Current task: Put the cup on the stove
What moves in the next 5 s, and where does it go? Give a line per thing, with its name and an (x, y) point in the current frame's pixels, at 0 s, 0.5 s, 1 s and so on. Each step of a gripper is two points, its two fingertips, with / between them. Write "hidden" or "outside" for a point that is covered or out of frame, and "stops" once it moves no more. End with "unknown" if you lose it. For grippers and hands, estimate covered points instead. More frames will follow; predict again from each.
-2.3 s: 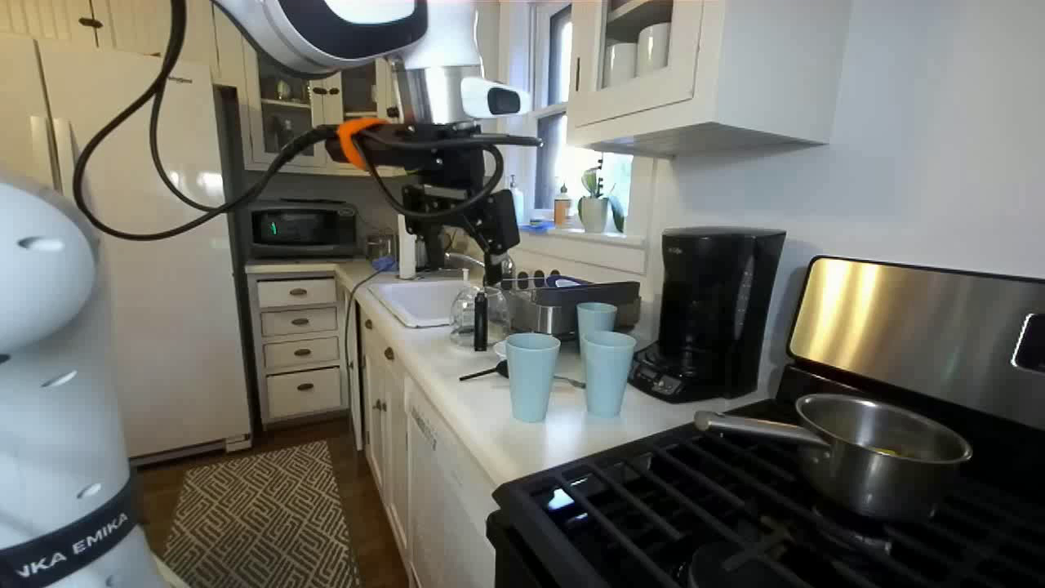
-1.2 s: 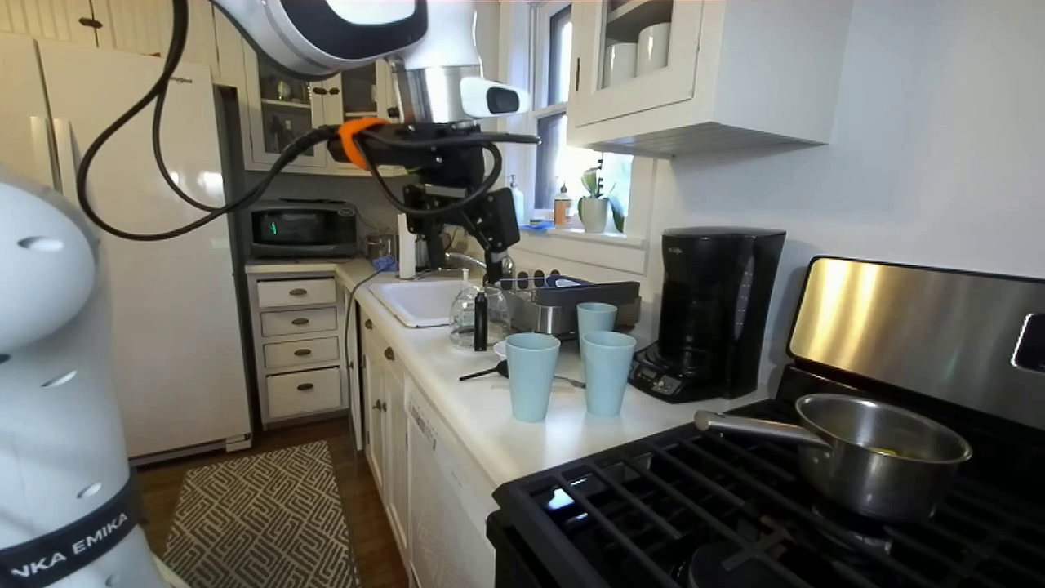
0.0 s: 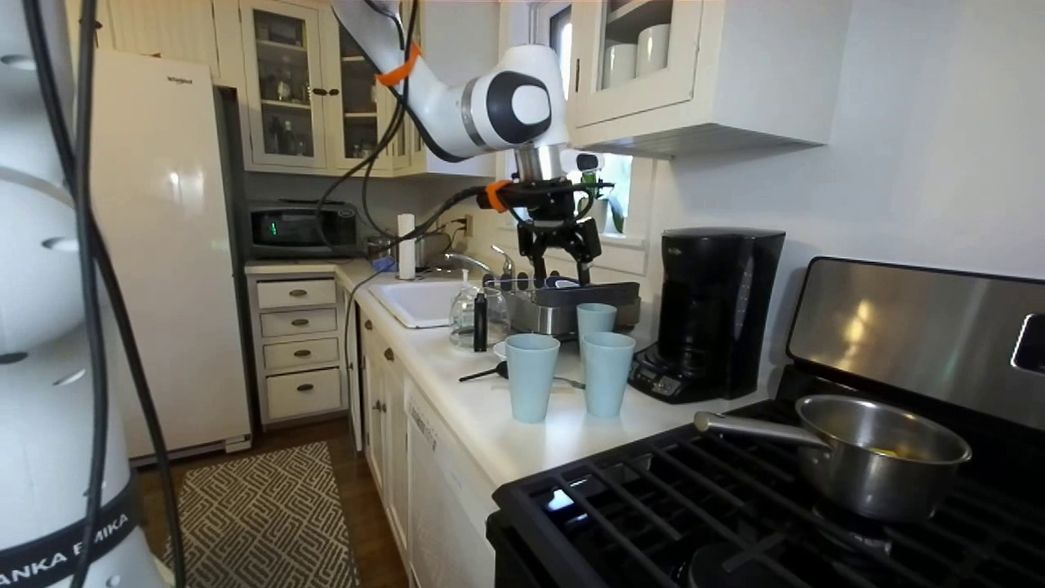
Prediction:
light blue cup: (607, 372) (607, 372) (607, 372) (607, 372) (608, 372) (613, 372) (636, 358) (668, 342) (697, 332) (706, 328) (725, 306)
gripper: (585, 283)/(545, 279) (608, 301)/(569, 297) (604, 305)/(565, 301) (601, 331)/(564, 323) (600, 347)/(577, 340) (605, 350)/(600, 348) (624, 336)/(622, 335) (658, 313)/(656, 312) (690, 298)/(688, 297) (691, 290)/(688, 290) (710, 273)/(708, 272)

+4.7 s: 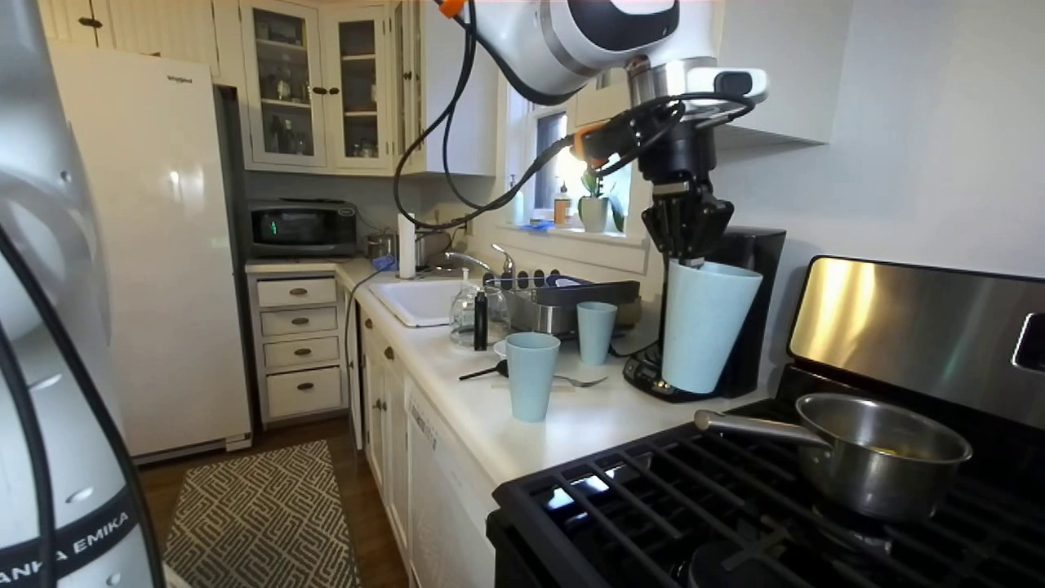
light blue cup: (705, 327) (758, 300) (848, 336) (912, 403) (917, 415) (962, 463) (1008, 511) (1029, 535) (1037, 548) (1040, 556) (1041, 559)
gripper: (692, 291)/(689, 290) (748, 251)/(746, 251) (840, 280)/(838, 279) (915, 360)/(914, 359) (910, 356)/(909, 356) (954, 399)/(952, 398) (1014, 460)/(1011, 459) (1025, 480)/(1022, 478) (1037, 495)/(1033, 493) (1037, 507)/(1033, 504) outside/(1027, 500)

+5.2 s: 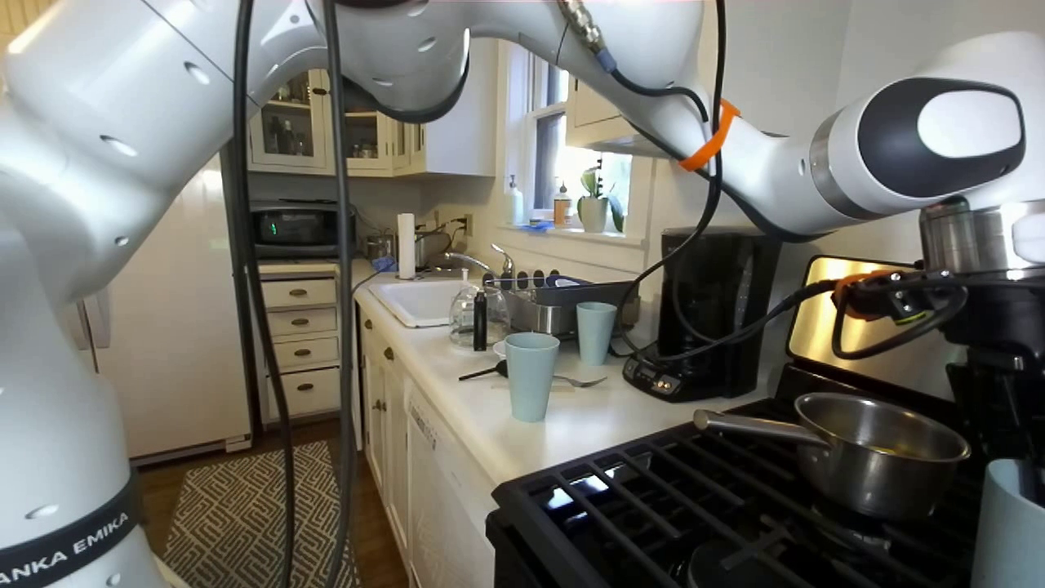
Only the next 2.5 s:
gripper: outside/(1019, 494) outside/(1007, 469) outside outside/(967, 291) (867, 258)/(749, 256) (684, 256)/(613, 245)

